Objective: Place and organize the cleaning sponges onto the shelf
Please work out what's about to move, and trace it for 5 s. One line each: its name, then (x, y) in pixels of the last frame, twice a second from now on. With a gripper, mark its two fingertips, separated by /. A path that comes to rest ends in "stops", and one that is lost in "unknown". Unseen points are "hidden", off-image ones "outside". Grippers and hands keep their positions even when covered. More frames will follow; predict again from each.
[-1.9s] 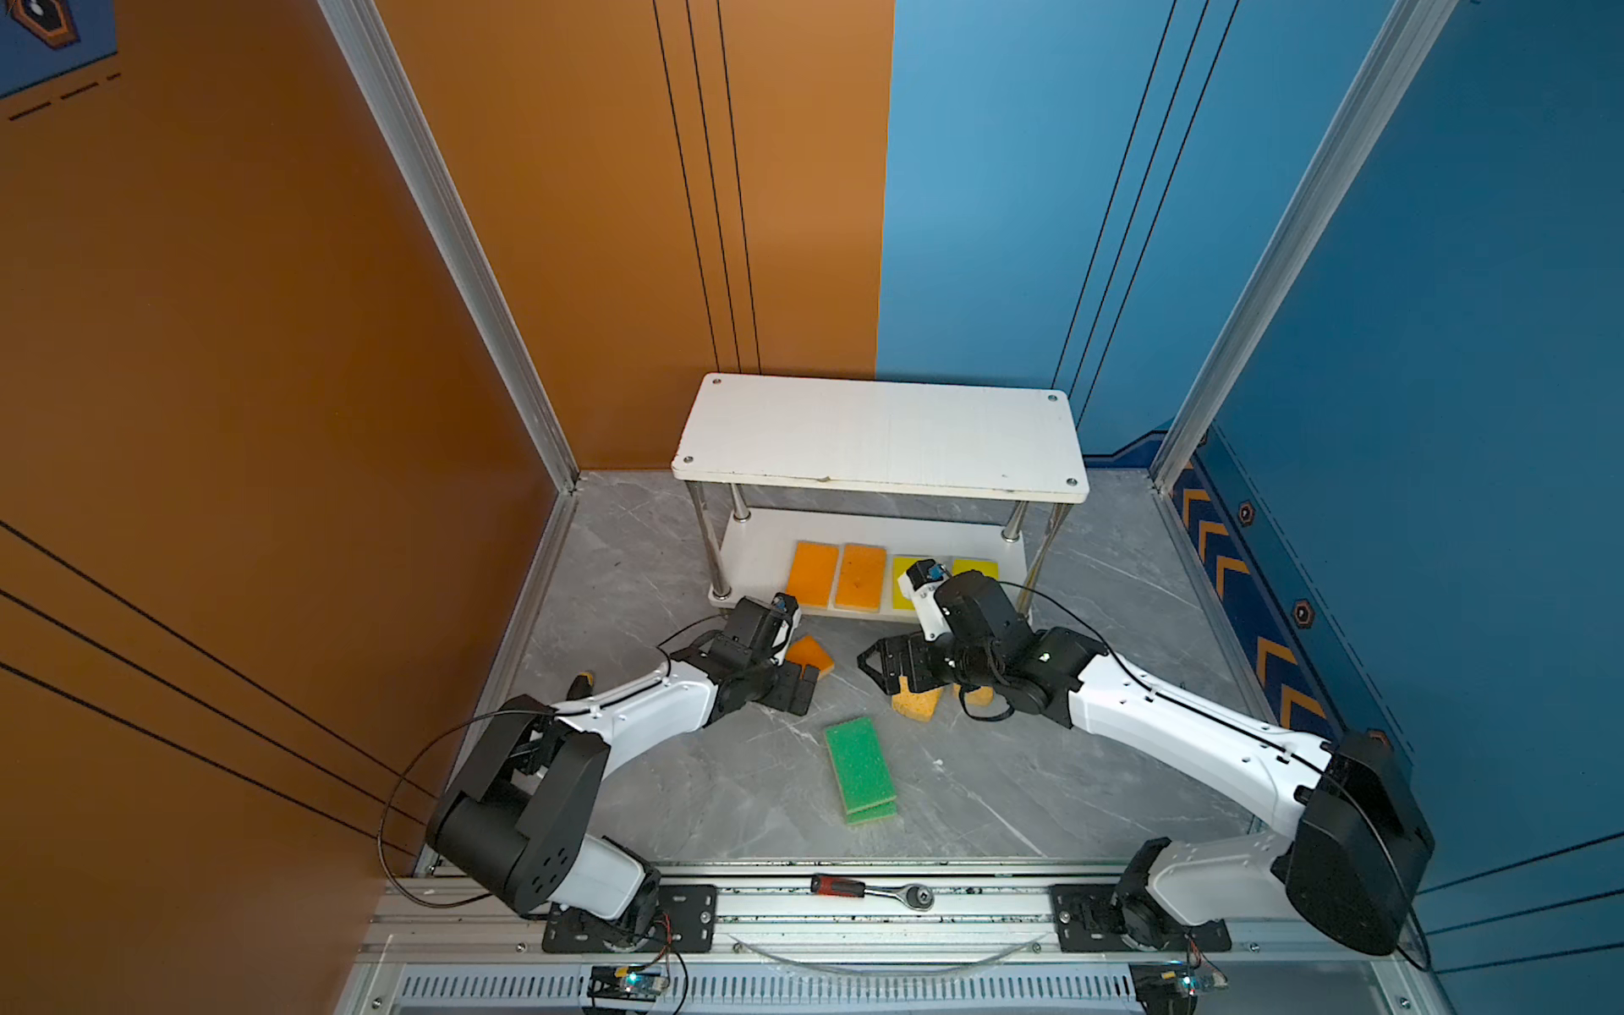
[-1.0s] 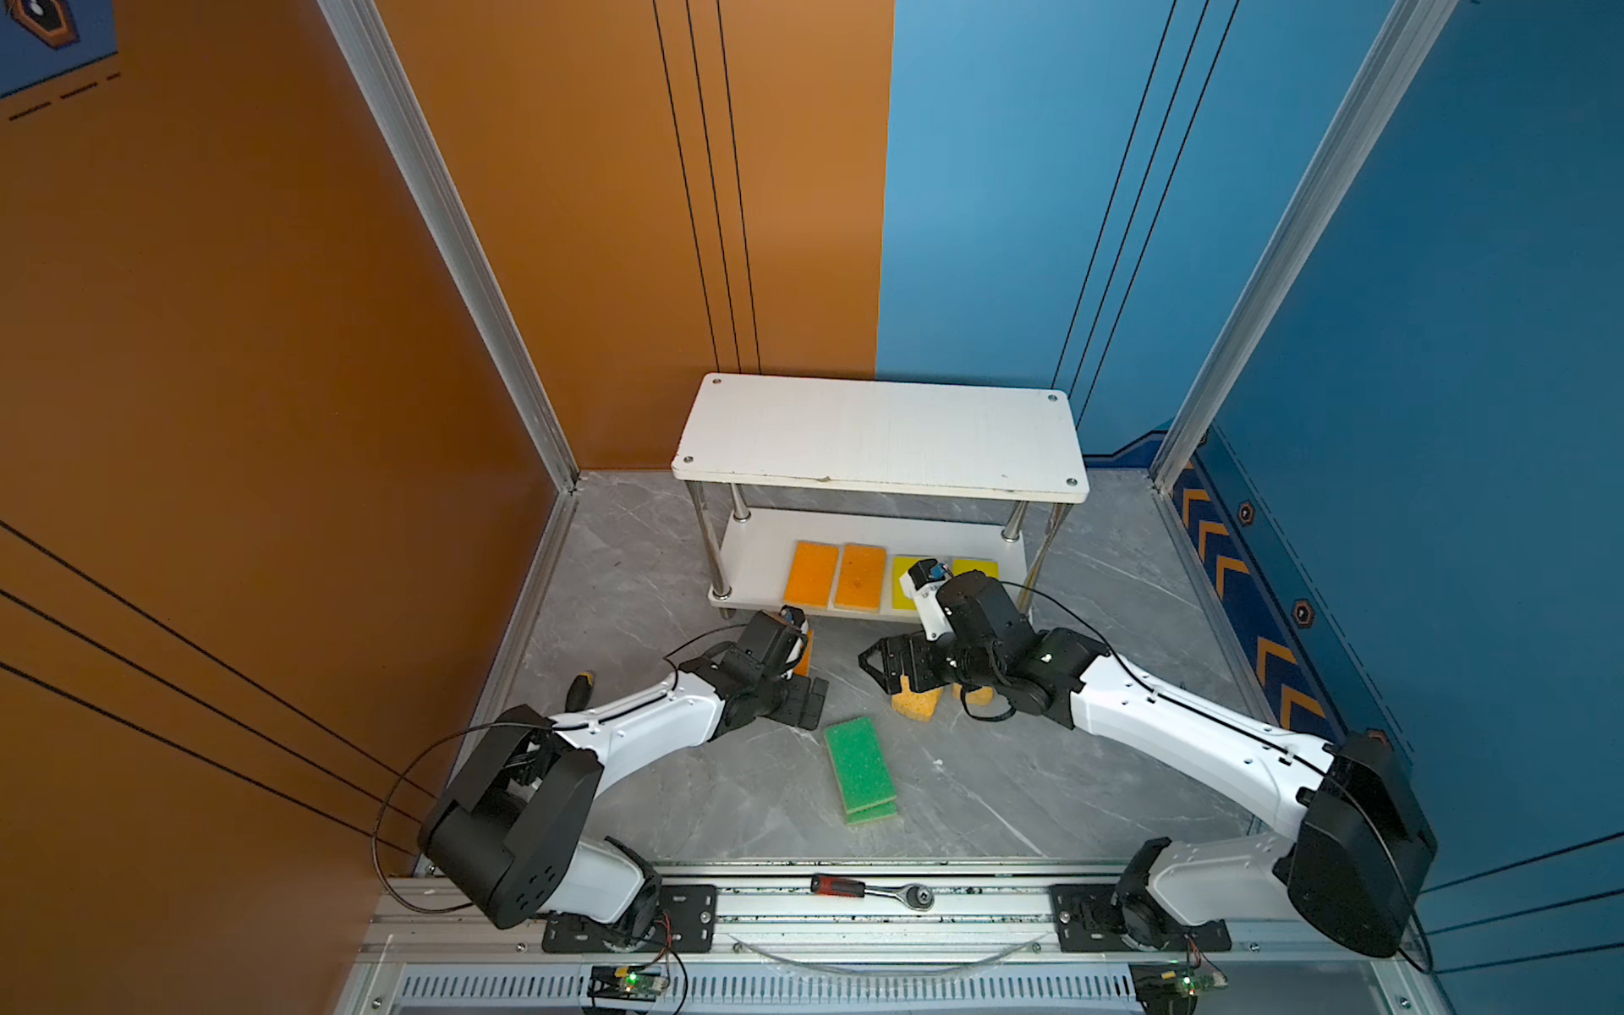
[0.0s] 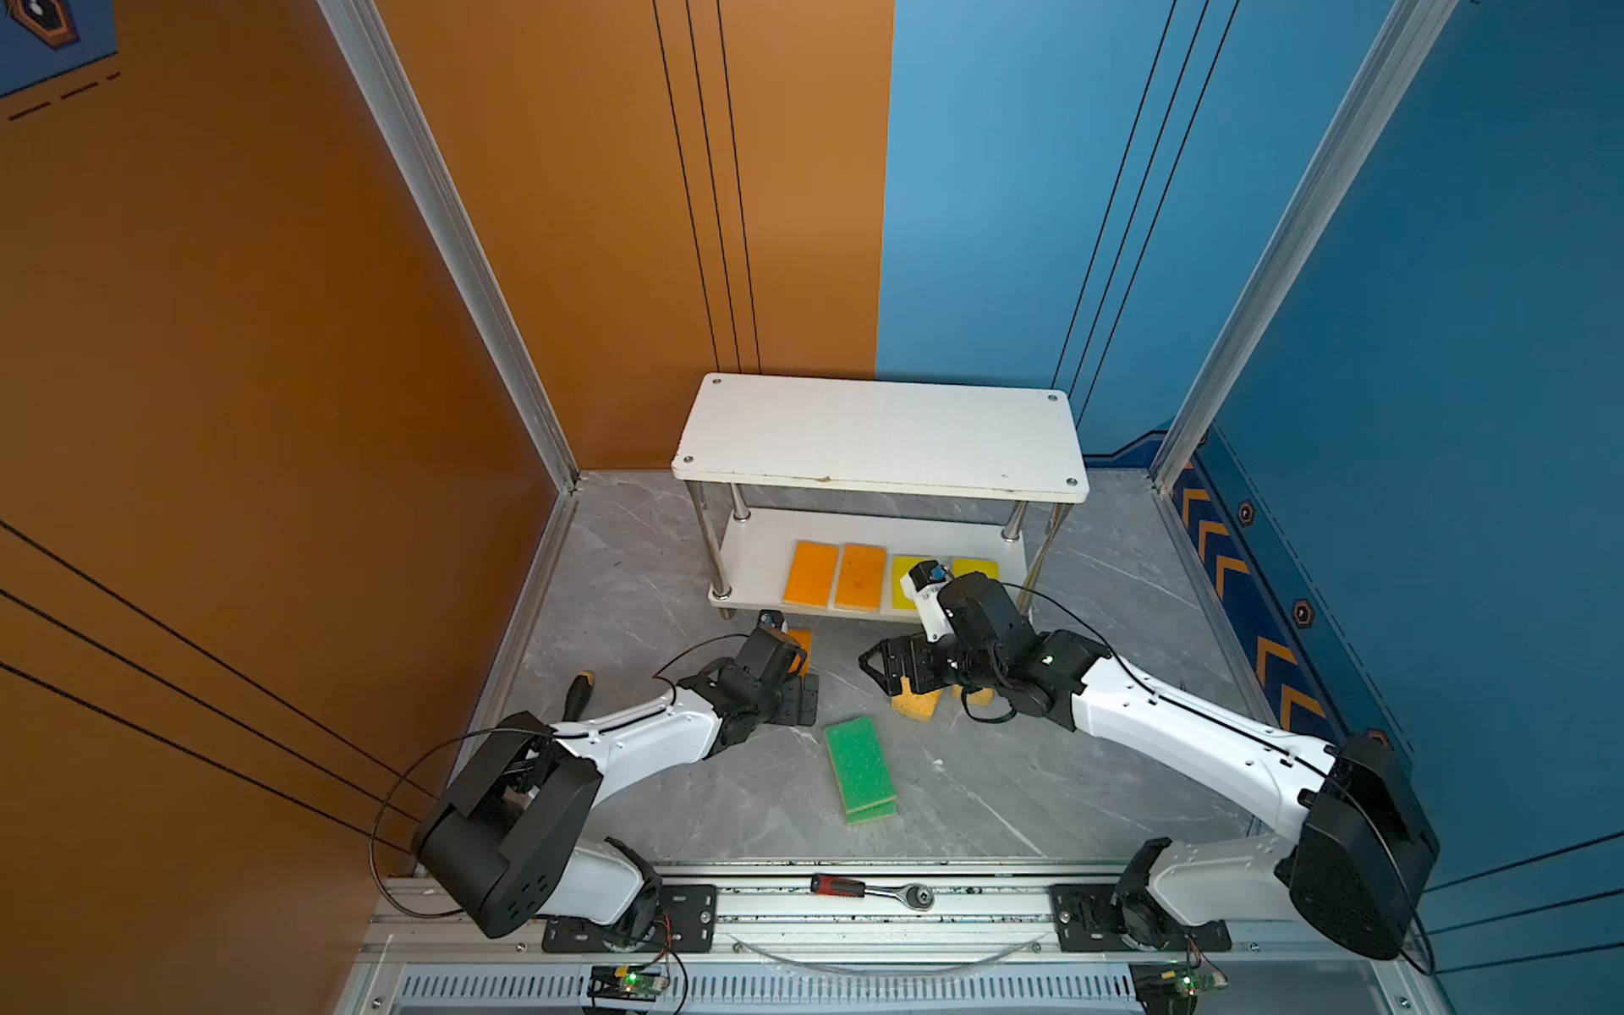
orange sponge: (794, 660) (794, 658) (794, 657) (787, 650) (765, 628) (746, 599) (753, 577) (762, 561) stops
robot's left gripper: (753, 686)/(811, 693) (757, 686)/(810, 691) (763, 686)/(803, 690) (759, 688)/(795, 692) (731, 670)/(771, 674) (714, 634)/(754, 638) (723, 611)/(763, 616) (734, 590)/(773, 594) stops

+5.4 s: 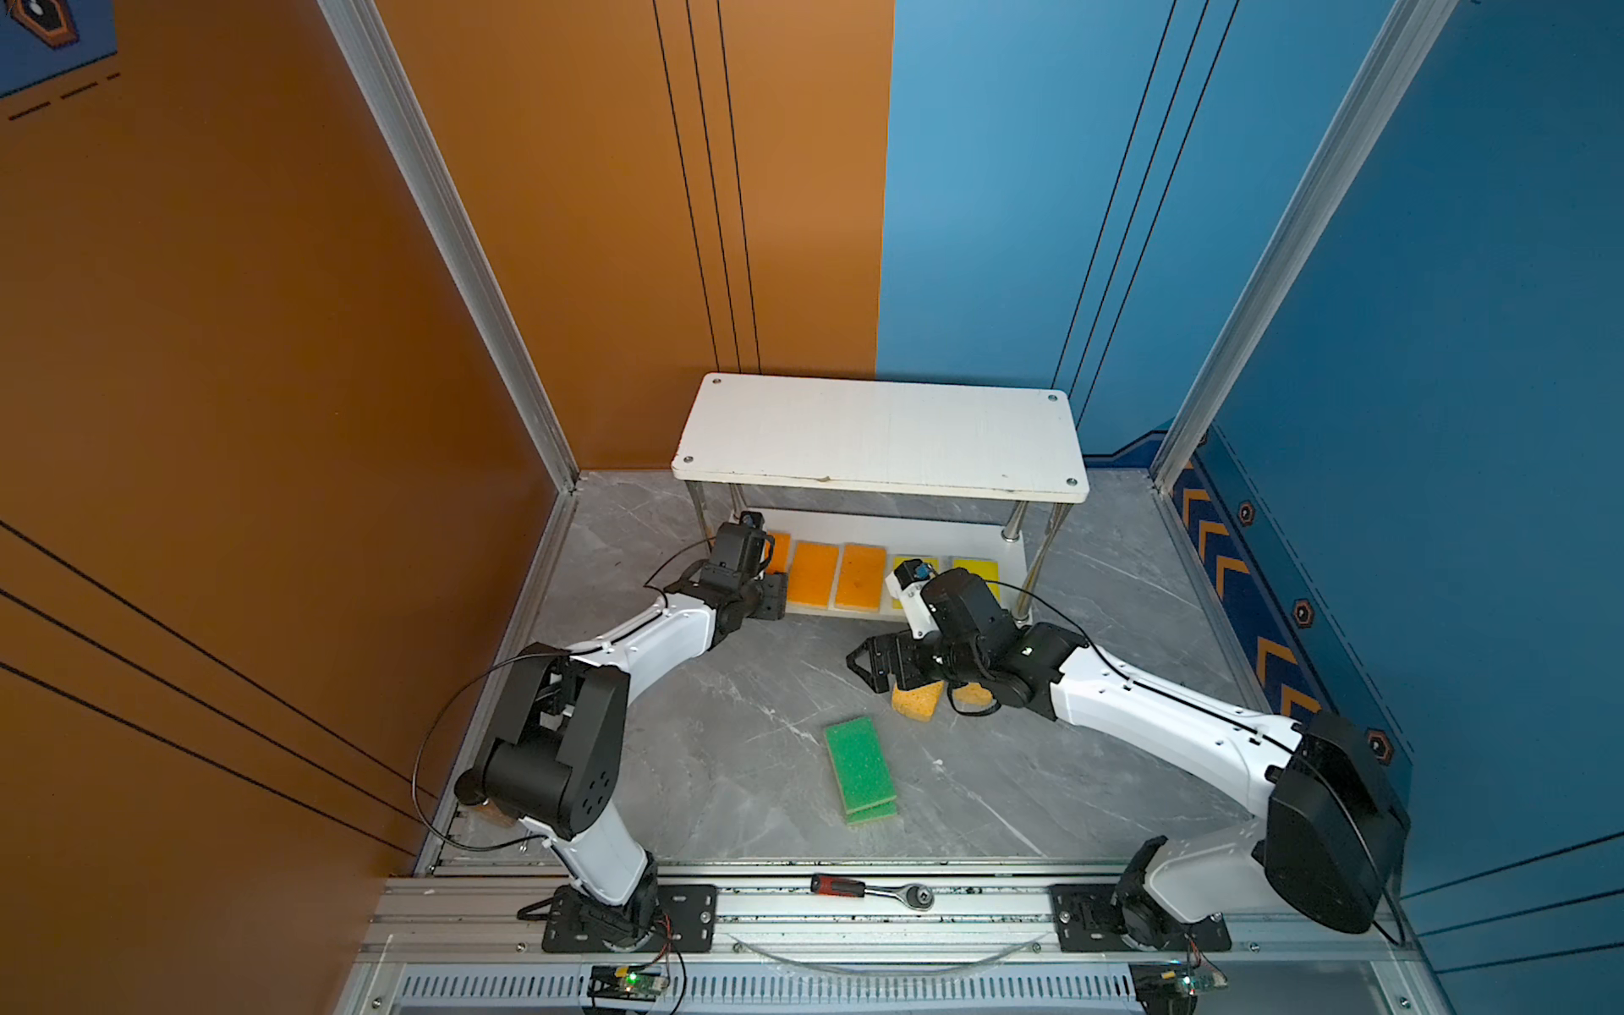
robot's left gripper: (741, 584)/(780, 588) (739, 588)/(781, 592) (735, 591)/(783, 595) (735, 592)/(784, 596) (732, 588)/(786, 592) (731, 585)/(791, 591) (736, 617)/(798, 623) (751, 653)/(813, 659) (749, 658)/(811, 663) stops
robot's right gripper: (851, 661)/(903, 647) (850, 662)/(902, 648) (849, 660)/(900, 647) (847, 663)/(898, 649) (847, 663)/(898, 649) (847, 663)/(898, 649) (854, 663)/(906, 650) (906, 673)/(966, 667) (965, 674)/(1028, 679) stops

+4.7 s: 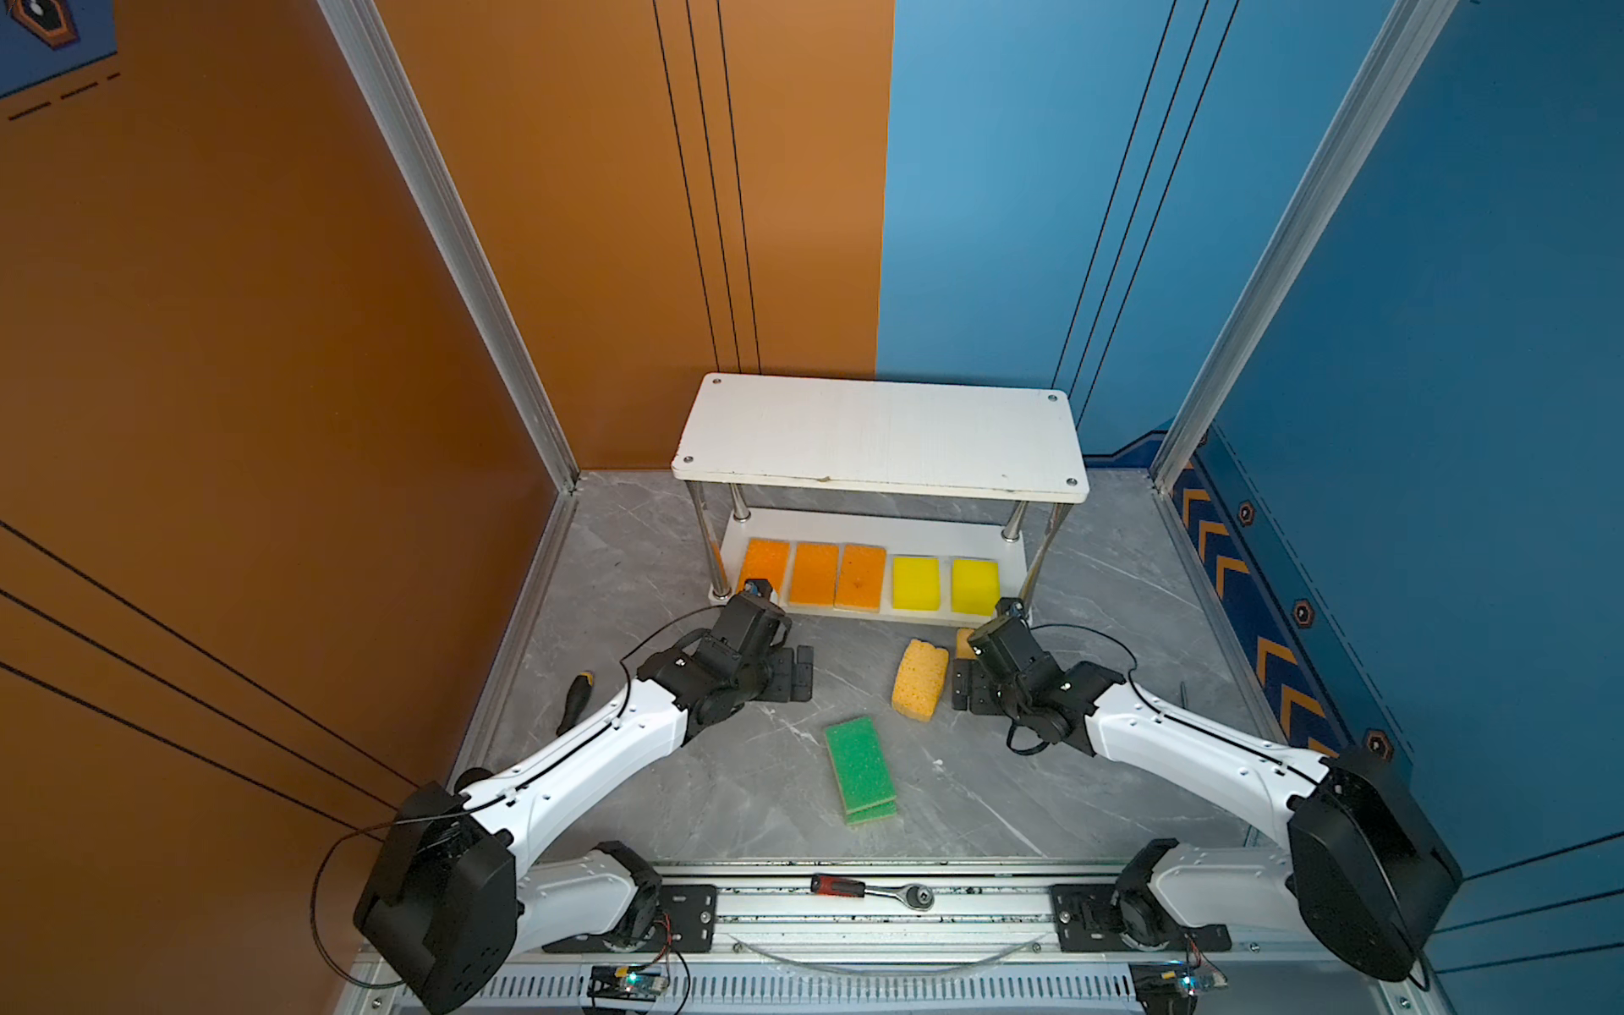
golden porous sponge: (977, 667) (977, 667) (977, 667) (977, 667) (977, 667) (977, 667) (978, 666) (984, 658) (995, 639) (1012, 627) (1056, 548)
robot's right gripper: (957, 677)/(1020, 680) (963, 685)/(1025, 689) (955, 684)/(1016, 689) (945, 696)/(1006, 698) (945, 694)/(998, 696) (952, 694)/(990, 696) (957, 695)/(987, 696) (970, 692)/(1000, 690) (979, 676)/(1011, 673) (1006, 671)/(1039, 665) (1045, 600)/(1081, 592)

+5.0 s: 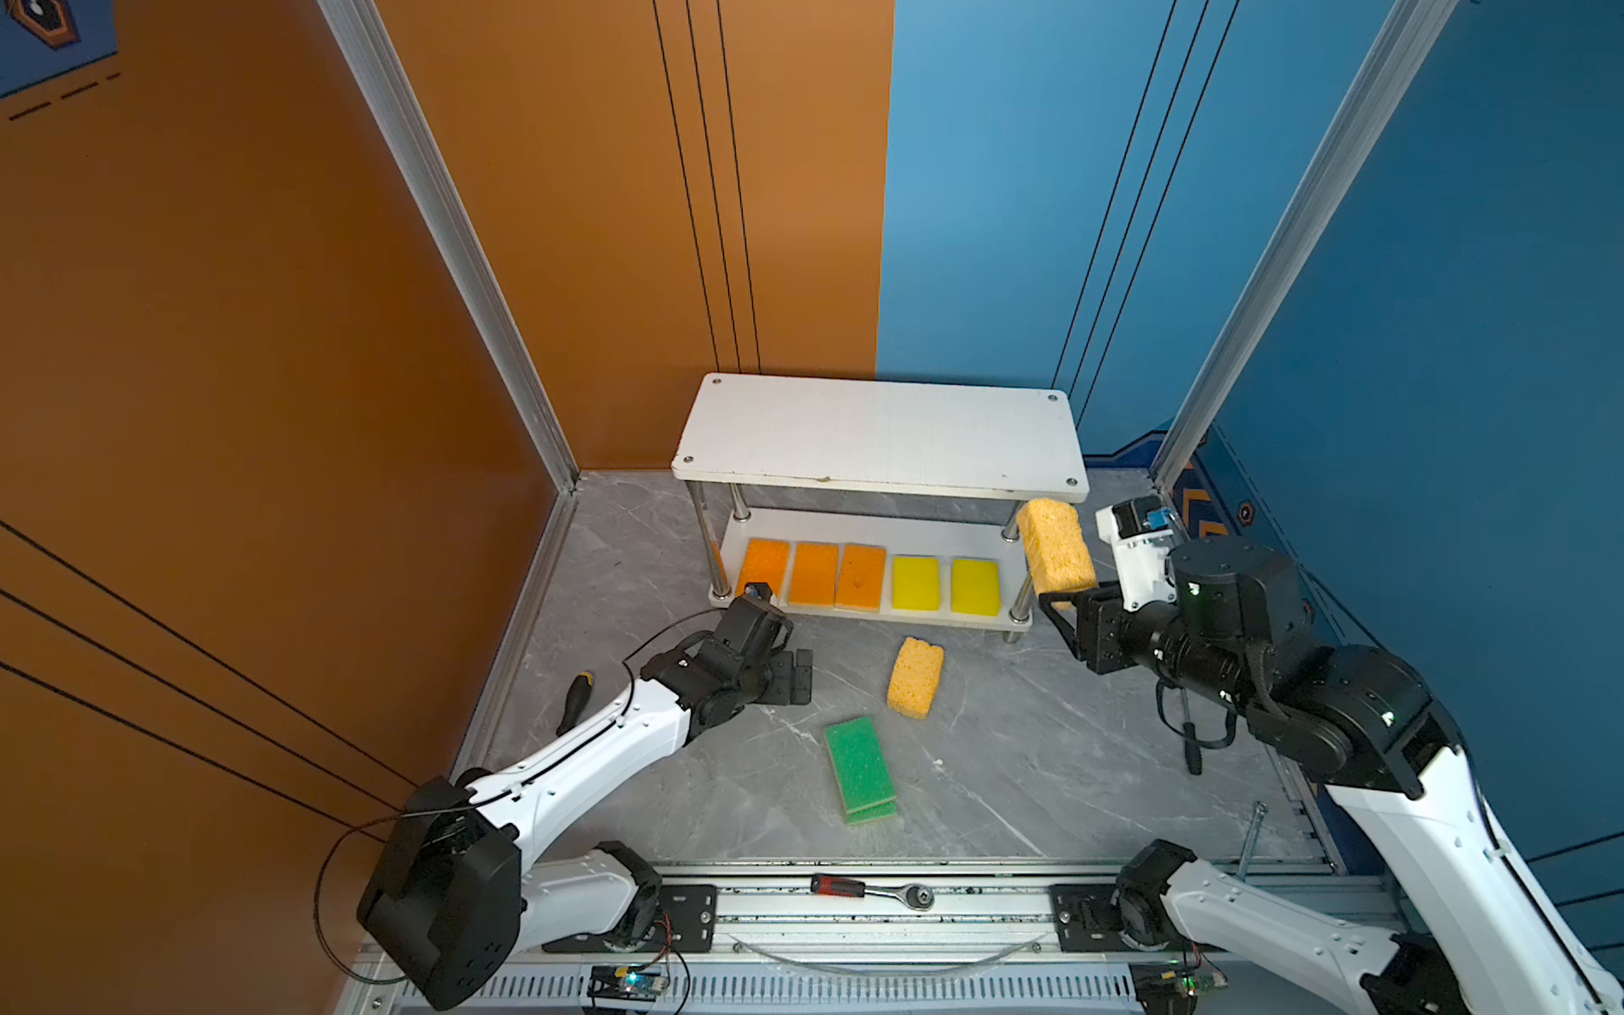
golden porous sponge: (1056, 548) (1063, 464) (1051, 431) (1032, 430) (1028, 434) stops
robot's left gripper: (747, 668)/(809, 671) (747, 666)/(808, 669) (745, 668)/(808, 671) (745, 669)/(807, 672) (745, 669)/(807, 672) (746, 666)/(808, 669) (746, 666)/(808, 669) (750, 662)/(812, 666) (788, 666)/(849, 679) (831, 663)/(891, 687) (867, 669)/(925, 697)
robot's right gripper: (1045, 600)/(1081, 592) (1049, 517)/(1089, 510) (1032, 478)/(1072, 475) (1018, 471)/(1057, 470) (1008, 475)/(1050, 472) (1008, 475)/(1052, 472) (999, 475)/(1063, 470) (1006, 483)/(1081, 479) (1041, 539)/(1120, 538) (1049, 619)/(1123, 629) (1046, 649)/(1118, 667)

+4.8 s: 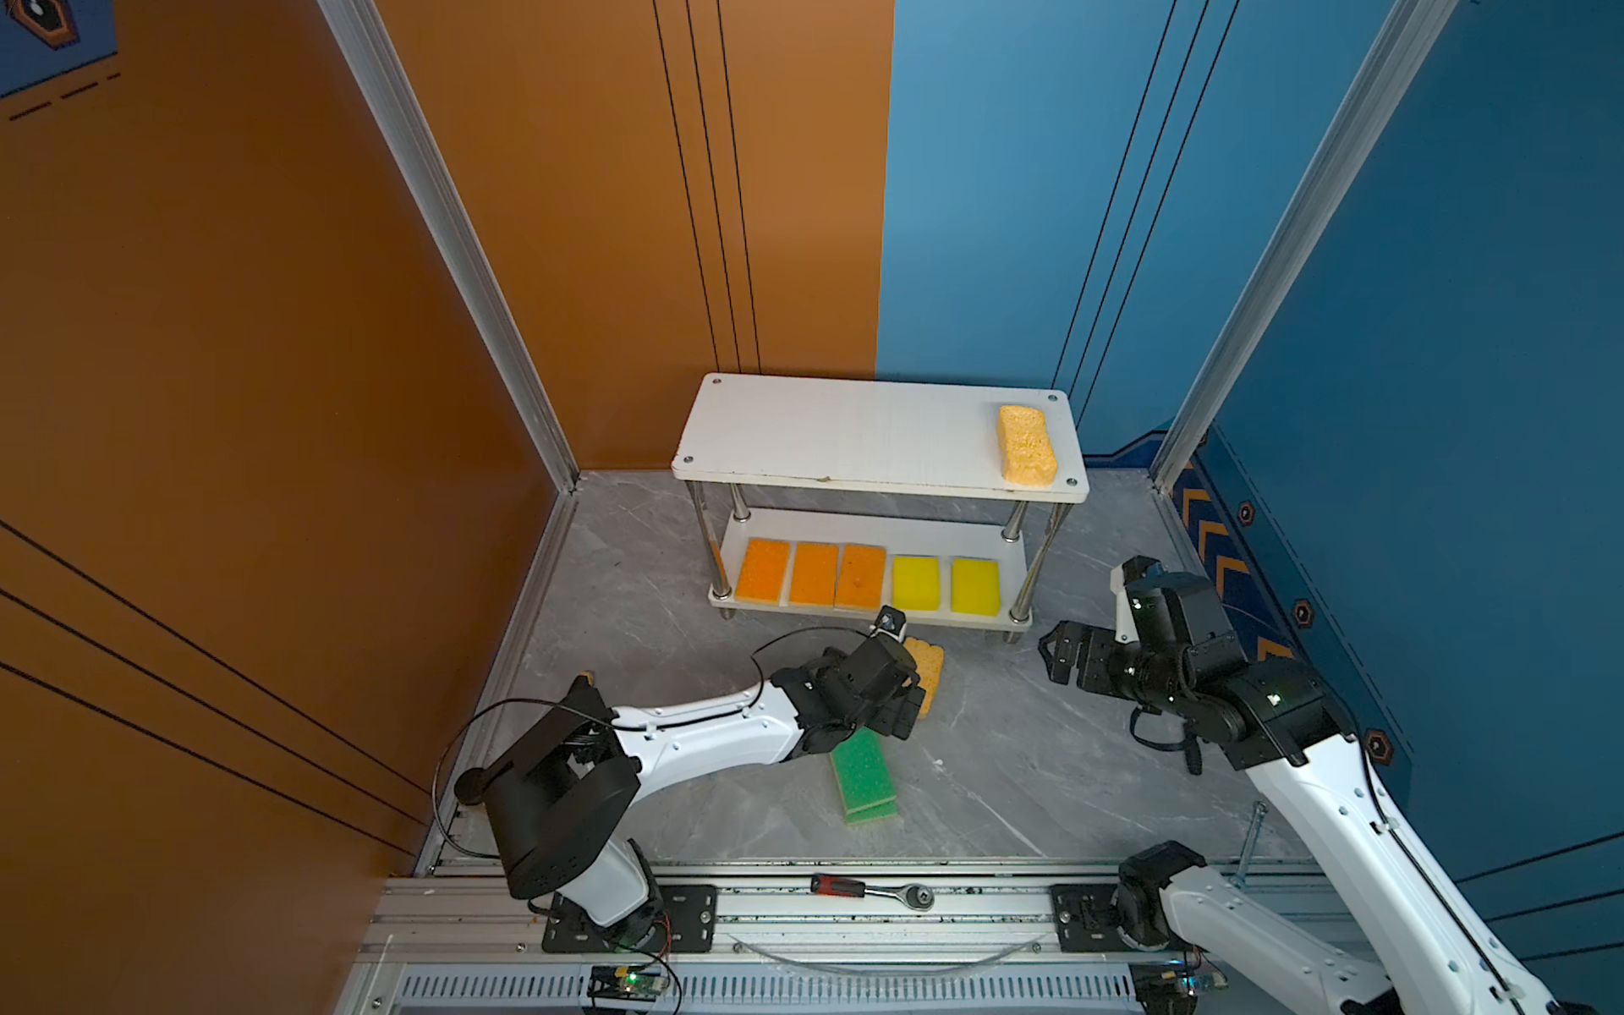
golden porous sponge: (913, 678) hidden (913, 678) (913, 678) (913, 678) (915, 676) (921, 664) (930, 646) (939, 620) (952, 555) (961, 482)
robot's left gripper: (854, 668)/(912, 695) (871, 673)/(928, 702) (893, 677)/(950, 707) (890, 687)/(946, 717) (890, 687)/(946, 717) (887, 689)/(938, 714) (896, 693)/(931, 710) (899, 674)/(935, 692) (902, 642)/(943, 663) (913, 581)/(957, 605) (919, 517)/(969, 540)
robot's right gripper: (1045, 644)/(1117, 659) (1045, 662)/(1115, 682) (1039, 664)/(1107, 685) (1032, 667)/(1098, 689) stops

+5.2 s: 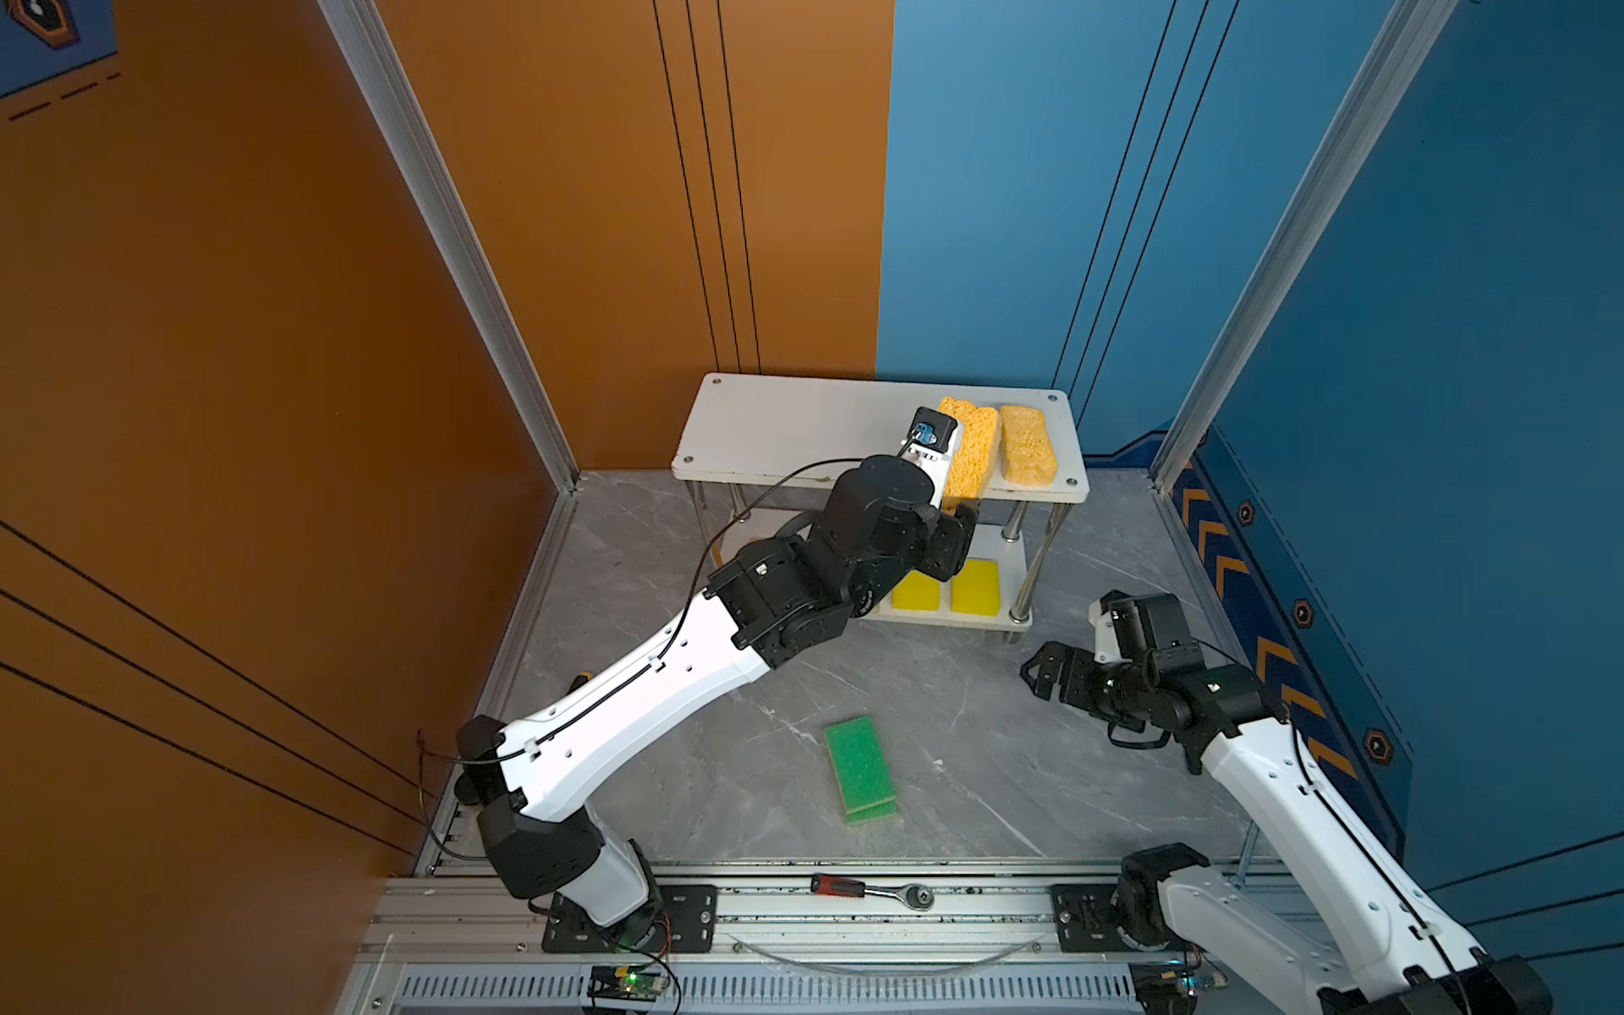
robot's left gripper: (925, 484)/(976, 505) (931, 456)/(981, 473) (931, 463)/(981, 476) (932, 464)/(982, 477) (934, 456)/(986, 468) (937, 460)/(987, 471) (928, 456)/(979, 466) (929, 459)/(982, 468) (929, 456)/(979, 464) (924, 455)/(988, 465) (898, 465)/(970, 478)

